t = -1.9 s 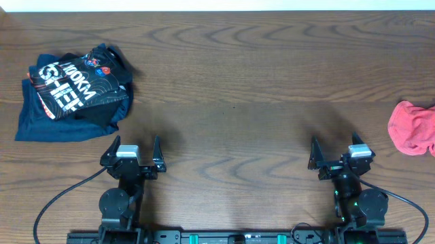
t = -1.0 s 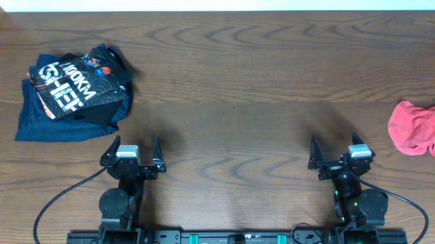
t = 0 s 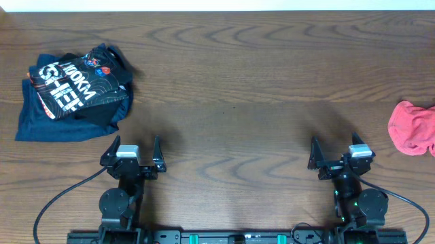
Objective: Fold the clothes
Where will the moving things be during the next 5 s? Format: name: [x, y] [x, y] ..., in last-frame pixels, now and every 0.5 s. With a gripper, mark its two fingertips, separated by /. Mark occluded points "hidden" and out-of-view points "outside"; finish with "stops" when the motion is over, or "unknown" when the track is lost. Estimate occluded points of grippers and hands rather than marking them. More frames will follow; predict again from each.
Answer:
red printed t-shirt: [414, 128] [414, 128] [414, 128] [414, 128] [414, 128] [416, 127] [407, 124] [384, 120] [368, 117] stops
robot's left gripper: [121, 138]/[158, 139] [126, 140]/[160, 139] [132, 133]/[165, 130] [136, 134]/[169, 131] stops
robot's right gripper: [313, 138]/[350, 134] [329, 135]/[366, 140] [338, 120]/[375, 128] [363, 117]/[398, 129] [397, 139]/[418, 153] [412, 145]/[412, 145] [343, 73]/[343, 73] [324, 50]/[355, 60] [345, 125]/[371, 133] [340, 135]/[359, 142] [340, 131]/[357, 138]

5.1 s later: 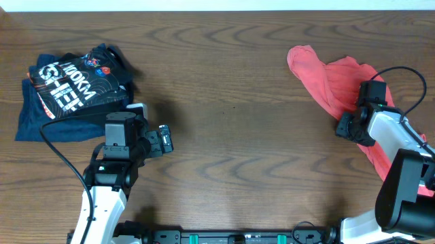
red printed t-shirt: [368, 117] [368, 117] [368, 117] [368, 117] [368, 117] [368, 117] [368, 117] [368, 117] [345, 122] [311, 128] [311, 128]
robot's left gripper: [138, 133]/[170, 129] [138, 133]/[170, 129] [138, 133]/[170, 129] [138, 133]/[170, 129] [138, 133]/[170, 129] [138, 133]/[170, 129] [138, 133]/[170, 129] [138, 133]/[170, 129] [138, 133]/[170, 129] [138, 133]/[170, 129] [167, 129]/[196, 128]
robot's right gripper: [342, 131]/[356, 136] [345, 127]/[360, 133] [348, 129]/[363, 135] [350, 124]/[365, 130] [348, 126]/[364, 133] [345, 133]/[360, 140] [346, 131]/[359, 136] [350, 134]/[350, 134] [268, 117]/[268, 117] [230, 116]/[250, 103] [310, 103]/[342, 103]

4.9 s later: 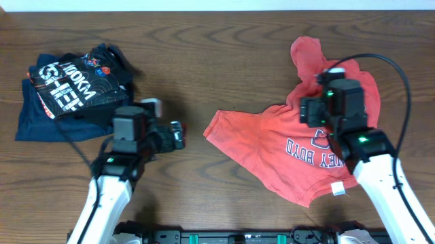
red printed t-shirt: [311, 128] [311, 128] [287, 119] [251, 106] [220, 95] [220, 95] [220, 95] [218, 98] [203, 109] stops
robot's left gripper: [159, 128]/[189, 126] [201, 137]/[227, 136] [221, 134]/[221, 134] [131, 48]/[145, 44] [165, 120]/[193, 111] [209, 150]/[235, 145] [220, 160]/[246, 155] [226, 162]/[227, 162] [145, 149]/[145, 149] stops
robot's right gripper: [303, 100]/[334, 99] [322, 110]/[354, 112] [323, 111]/[353, 113] [324, 111]/[354, 113] [324, 111]/[355, 114] [324, 113]/[355, 115] [324, 113]/[355, 115] [324, 114]/[355, 116] [324, 114]/[353, 117] [297, 114]/[321, 113] [286, 114]/[291, 113]

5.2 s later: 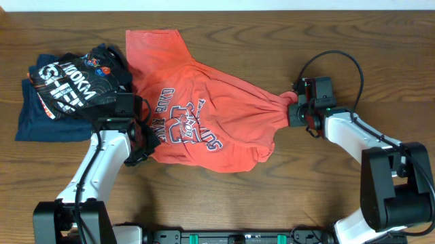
red printed t-shirt: [200, 110] [238, 96] [238, 101] [238, 102] [238, 102] [238, 102] [238, 102] [239, 105] stops
robot's left gripper: [147, 149]/[148, 148] [140, 151]/[141, 151] [137, 146]/[138, 146] [137, 145]/[138, 145] [137, 146]/[138, 145] [137, 146]/[138, 145] [137, 146]/[138, 145] [143, 145]/[144, 145] [138, 139]/[139, 138] stops
robot's right gripper: [295, 110]/[295, 110] [370, 59]/[375, 60] [338, 94]/[360, 99] [265, 132]/[284, 128] [245, 143]/[264, 136] [248, 140]/[268, 136] [253, 139]/[258, 138] [306, 131]/[306, 131] [335, 116]/[337, 116] [308, 128]/[323, 129] [302, 119]/[304, 119]

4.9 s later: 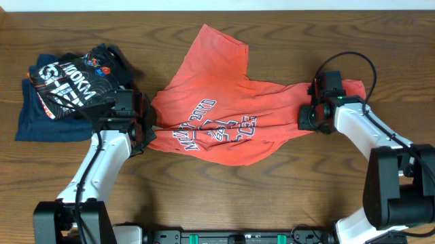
red printed t-shirt: [239, 107] [239, 107] [239, 107] [239, 107] [237, 105] [238, 109] [243, 116] [240, 113] [238, 109] [239, 101] [239, 93]
robot's left gripper: [138, 138]/[138, 138] [138, 139]/[138, 139] [138, 139]/[138, 139] [138, 139]/[138, 139] [138, 139]/[139, 139] [135, 121]/[136, 121] [134, 111]/[134, 111] [134, 116]/[135, 116] [134, 120]/[135, 120] stops
robot's right gripper: [299, 122]/[311, 123] [300, 102]/[300, 102] [278, 117]/[296, 118] [281, 120]/[282, 120] [289, 92]/[289, 92] [301, 135]/[304, 134] [288, 108]/[303, 103] [284, 133]/[290, 128] [304, 37]/[305, 36] [288, 100]/[304, 96] [276, 110]/[289, 108]

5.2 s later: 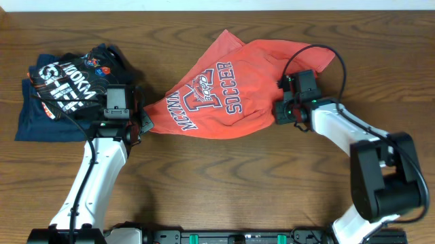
red printed t-shirt: [239, 90] [240, 92] [242, 95] [243, 96] [244, 97] [244, 97] [244, 97] [244, 99] stops
robot's left gripper: [134, 120]/[135, 120] [134, 120]/[135, 120] [134, 119]/[135, 118] [130, 88]/[131, 87] [125, 104]/[143, 93] [154, 132]/[170, 123] [179, 119]/[181, 119] [170, 133]/[171, 133] [170, 82]/[171, 82] [165, 101]/[179, 97] [168, 107]/[180, 103]
robot's right gripper: [271, 111]/[285, 109] [276, 121]/[276, 121] [292, 124]/[292, 124] [306, 112]/[306, 112] [308, 108]/[308, 108] [304, 101]/[304, 101] [305, 101]/[305, 101] [309, 101]/[309, 101] stops

